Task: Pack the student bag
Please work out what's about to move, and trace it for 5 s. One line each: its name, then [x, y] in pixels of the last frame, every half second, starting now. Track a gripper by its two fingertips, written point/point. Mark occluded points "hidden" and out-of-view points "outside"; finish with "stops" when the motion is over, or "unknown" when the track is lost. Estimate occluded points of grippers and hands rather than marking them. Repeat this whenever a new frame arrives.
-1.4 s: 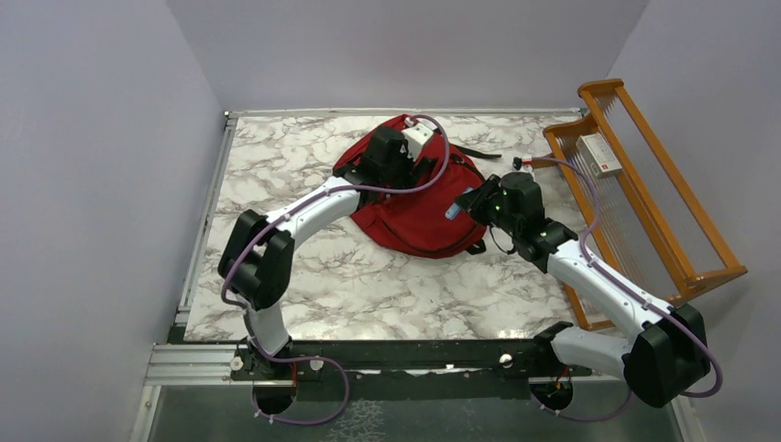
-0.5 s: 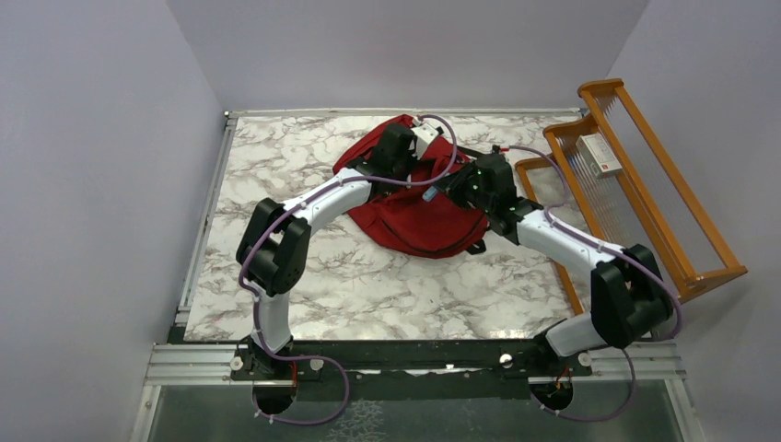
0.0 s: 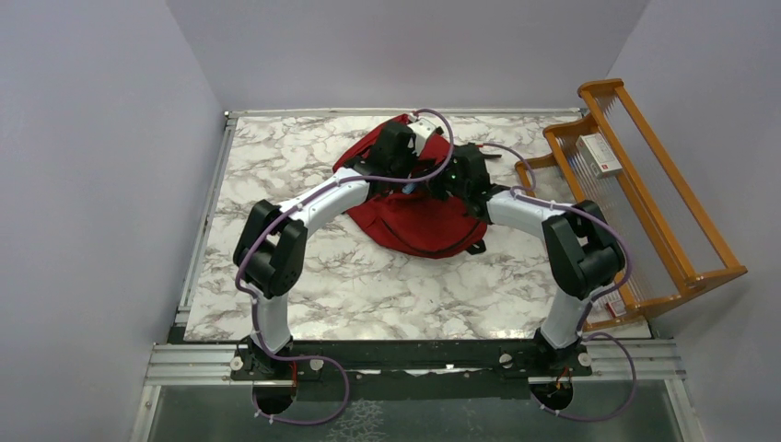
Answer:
white marker with blue cap: hidden hidden hidden [260, 272] [260, 272] [260, 272] [263, 271] [269, 268] [282, 258] [321, 220] [366, 210]
robot's left gripper: [405, 167]/[405, 167] [401, 164]/[403, 166] [379, 158]/[394, 164] [295, 207]/[323, 199] [251, 251]/[277, 225] [236, 278]/[254, 250] [237, 267]/[250, 249] [246, 256]/[247, 254] [263, 245]/[264, 242] [310, 195]/[312, 193] [363, 183]/[365, 182]
robot's right gripper: [413, 179]/[415, 181] [407, 172]/[413, 179] [433, 173]/[441, 178] [448, 201]/[457, 205] [443, 207]/[452, 211] [440, 211]/[449, 216] [439, 211]/[448, 215] [437, 212]/[446, 217] [438, 209]/[447, 214] [417, 202]/[424, 204] [406, 200]/[413, 204]

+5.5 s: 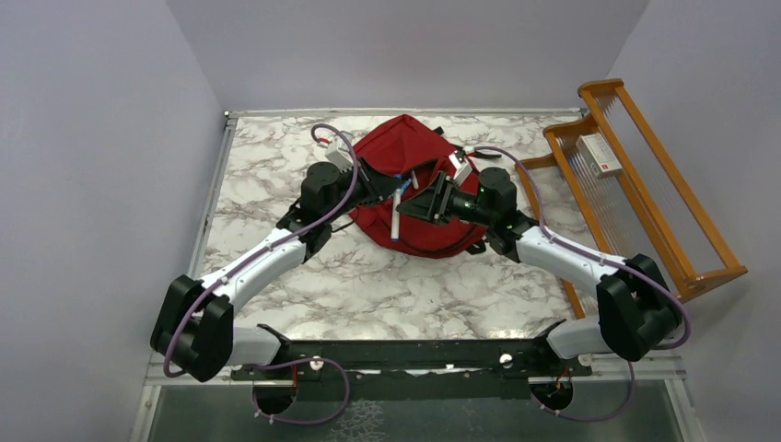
white marker with blue cap: [397, 206] [399, 204] [409, 203] [442, 202] [455, 206] [446, 213] [433, 200] [420, 188] [412, 181] stops
robot's left gripper: [397, 179]/[399, 179] [402, 177]/[404, 176] [393, 177]/[411, 174] [393, 155]/[417, 165] [391, 167]/[411, 183] [394, 160]/[403, 169] [400, 169]/[400, 169] stops
robot's right gripper: [398, 207]/[404, 211] [397, 211]/[399, 213] [404, 210]/[406, 210] [444, 207]/[447, 208] [452, 212]/[455, 213] [443, 219]/[445, 221] [429, 211]/[431, 212] [418, 203]/[420, 205] [407, 186]/[408, 188] [404, 167]/[406, 170] [410, 171]/[417, 177]

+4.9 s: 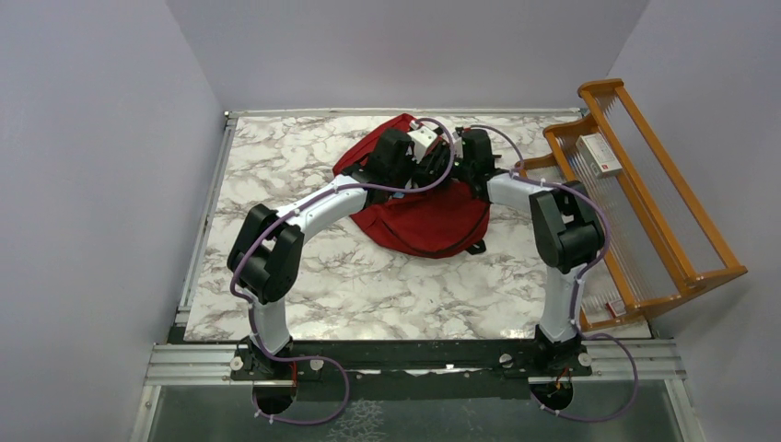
robot's left gripper: [405, 172]/[405, 172] [405, 171]/[407, 173] [411, 173]/[425, 181] [344, 177]/[361, 175] [307, 206]/[327, 197] [304, 238]/[323, 225] [305, 239]/[323, 226] [305, 238]/[324, 224] [305, 237]/[324, 223] [310, 228]/[329, 218] [321, 195]/[344, 200]
robot's right gripper: [407, 171]/[413, 178] [424, 174]/[431, 178] [442, 181]/[451, 182] [406, 185]/[415, 179] [356, 186]/[360, 175] [366, 208]/[368, 197] [376, 208]/[377, 198] [382, 208]/[383, 198] [381, 199]/[381, 199] [380, 194]/[380, 194] [384, 180]/[384, 180]

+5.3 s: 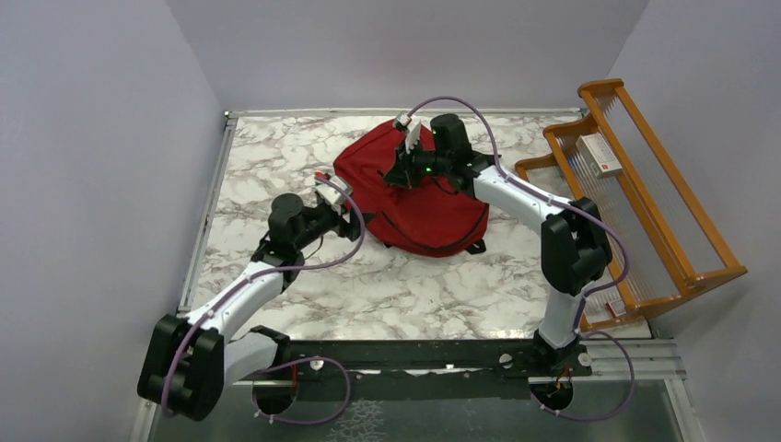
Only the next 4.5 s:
robot's left gripper: [354, 192]/[374, 211] [376, 180]/[397, 198] [378, 175]/[397, 187] [383, 182]/[392, 187] [386, 192]/[386, 192] [380, 201]/[380, 201] [371, 211]/[371, 211] [370, 212]/[371, 212] [348, 164]/[375, 172] [290, 188]/[322, 184]
robot's right gripper: [383, 179]/[383, 179] [383, 178]/[383, 178] [383, 179]/[383, 179] [385, 179]/[385, 179] [395, 176]/[395, 176] [414, 165]/[414, 165] [437, 153]/[437, 153] [437, 162]/[437, 162] [448, 133]/[458, 131] [472, 161]/[491, 157]

